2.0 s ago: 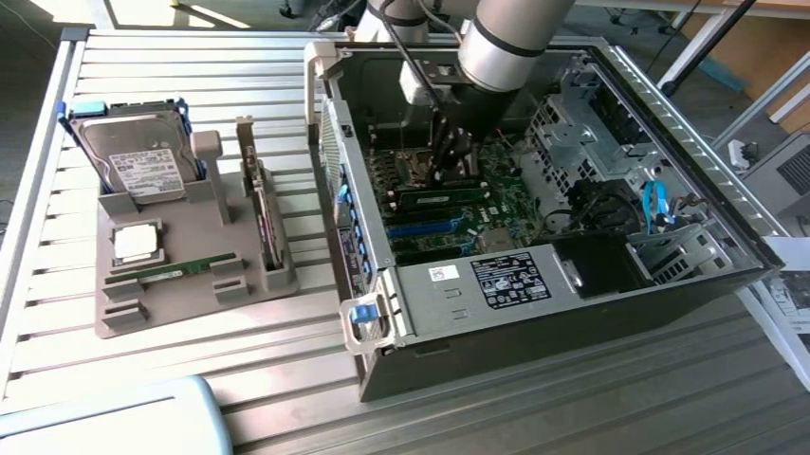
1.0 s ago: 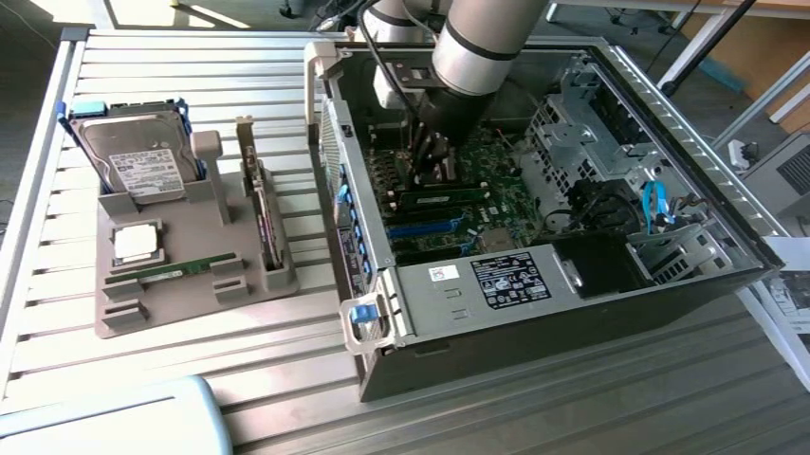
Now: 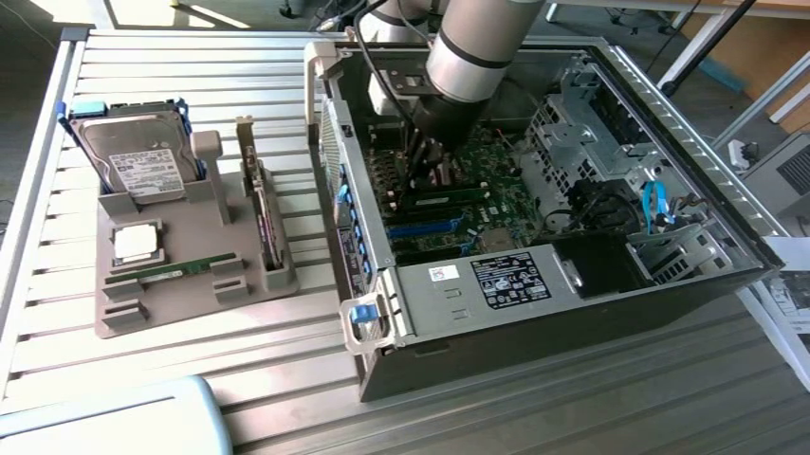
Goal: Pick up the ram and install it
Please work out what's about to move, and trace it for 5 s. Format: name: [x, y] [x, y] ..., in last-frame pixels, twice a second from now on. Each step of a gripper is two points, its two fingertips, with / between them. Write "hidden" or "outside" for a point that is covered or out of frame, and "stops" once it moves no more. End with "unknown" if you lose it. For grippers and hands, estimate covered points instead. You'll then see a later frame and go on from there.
black robot gripper: [399, 203]/[399, 198] [402, 197]/[402, 192] [405, 190]/[405, 185] [408, 183]/[408, 178] [416, 179]/[416, 174] [432, 179]/[432, 174] [453, 178]/[453, 173] [473, 177]/[473, 172] [485, 176]/[485, 171] [494, 176]/[494, 171] [494, 176]/[494, 171]

